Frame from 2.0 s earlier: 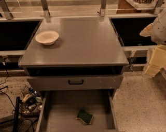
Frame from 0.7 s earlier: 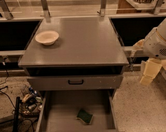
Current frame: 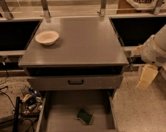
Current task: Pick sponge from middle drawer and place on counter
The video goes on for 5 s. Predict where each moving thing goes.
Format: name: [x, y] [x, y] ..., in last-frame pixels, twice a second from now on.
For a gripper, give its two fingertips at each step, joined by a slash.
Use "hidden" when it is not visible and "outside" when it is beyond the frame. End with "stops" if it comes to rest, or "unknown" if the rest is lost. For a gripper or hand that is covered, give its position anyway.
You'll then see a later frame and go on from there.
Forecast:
robot gripper with yellow fingers: [131, 53]/[139, 88] [131, 58]/[137, 94] [129, 62]/[135, 97] [127, 65]/[136, 100] [125, 65]/[136, 101] [124, 68]/[133, 104] [123, 71]/[131, 106] [121, 74]/[127, 108] [119, 78]/[123, 110] [117, 80]/[122, 112] [116, 82]/[120, 113]

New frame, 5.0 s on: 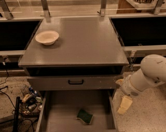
robot gripper with yellow fingers: [116, 82]/[120, 113] [114, 84]/[117, 115] [114, 85]/[114, 118] [114, 85]/[114, 117] [112, 86]/[111, 118] [108, 87]/[108, 120] [106, 88]/[106, 120] [104, 90]/[104, 121] [103, 91]/[102, 122] [101, 93]/[100, 122] [99, 94]/[98, 122]

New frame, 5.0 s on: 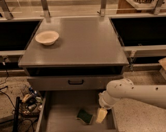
robot gripper with yellow fingers: [99, 94]/[98, 122] [98, 95]/[97, 123] [95, 97]/[94, 124] [94, 98]/[92, 124] [93, 100]/[90, 125] [93, 101]/[89, 126] [92, 103]/[88, 126] [91, 104]/[86, 127] [91, 105]/[86, 127] [90, 105]/[85, 127] [89, 105]/[85, 127]

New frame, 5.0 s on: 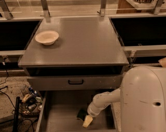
green and yellow sponge: [85, 117] [85, 117] [85, 117] [85, 115] [85, 110] [85, 109] [85, 111] [83, 112] [83, 111] [86, 110] [95, 106]
robot gripper with yellow fingers: [89, 105]/[85, 127] [89, 105]/[84, 127] [89, 106]/[84, 128] [88, 108]/[85, 123] [87, 111]/[86, 118] [88, 111]/[86, 118] [88, 112]/[86, 118] [87, 112]/[85, 119] [87, 111]/[85, 118] [91, 110]/[88, 117] [99, 106]/[96, 114]

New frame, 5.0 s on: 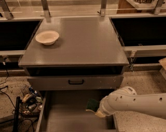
green and yellow sponge: [95, 106] [94, 106] [95, 102] [97, 95] [99, 92] [100, 89] [104, 85] [107, 77] [108, 71] [106, 61] [105, 54]
robot gripper with yellow fingers: [99, 106]/[96, 114] [98, 106]/[96, 114] [99, 102]/[97, 110] [102, 95]/[99, 104] [103, 92]/[100, 100] [105, 89]/[102, 98] [109, 86]/[106, 94] [112, 78]/[109, 87] [113, 71]/[110, 80] [112, 61]/[109, 71] [110, 54]/[108, 63]

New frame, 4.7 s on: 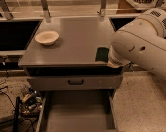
green and yellow sponge: [105, 55] [105, 53] [103, 51] [99, 48] [96, 46] [95, 47] [94, 47] [92, 49] [89, 51] [87, 53] [87, 53]
robot gripper with yellow fingers: [111, 56]/[108, 65] [110, 53]/[108, 62] [108, 50]/[106, 59] [104, 47]/[103, 56] [101, 45]/[100, 53] [100, 45]/[99, 54] [99, 45]/[98, 54] [97, 47]/[96, 55] [94, 49]/[93, 57] [92, 50]/[92, 59] [92, 51]/[92, 59]

